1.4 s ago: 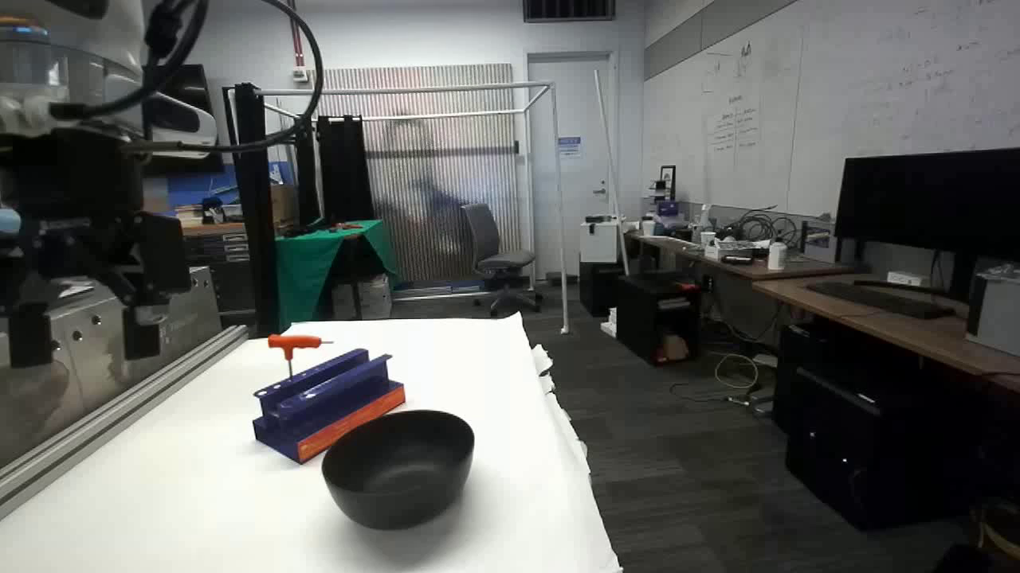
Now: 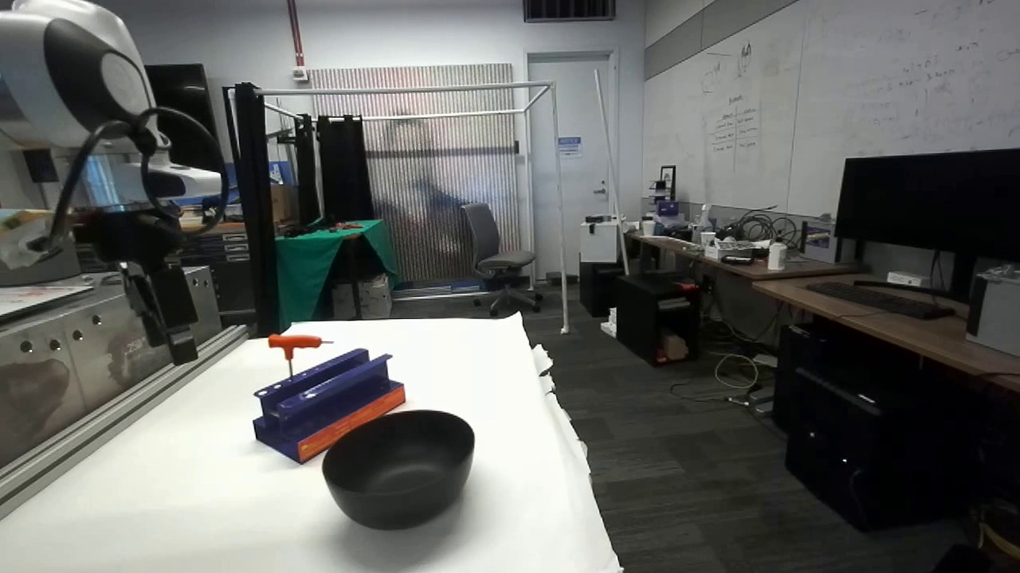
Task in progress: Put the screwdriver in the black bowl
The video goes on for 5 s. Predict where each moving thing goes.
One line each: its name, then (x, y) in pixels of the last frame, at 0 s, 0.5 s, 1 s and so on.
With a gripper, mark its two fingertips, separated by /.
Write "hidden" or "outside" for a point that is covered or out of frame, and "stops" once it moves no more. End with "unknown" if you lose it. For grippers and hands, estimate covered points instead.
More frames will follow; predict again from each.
orange T-handle screwdriver: (295, 358) (295, 358) (295, 358) (295, 358) (296, 356) (291, 340) (291, 318) (301, 292) (320, 331) (341, 387) (362, 442)
gripper: (186, 360)/(160, 344) (207, 349)/(210, 327) (260, 336)/(270, 313) (269, 354)/(281, 331) (277, 354)/(283, 343) (277, 351)/(280, 346) (252, 288)/(254, 284) (261, 265)/(265, 265) (332, 365)/(336, 363) (349, 426)/(354, 422) (336, 436)/(353, 418)

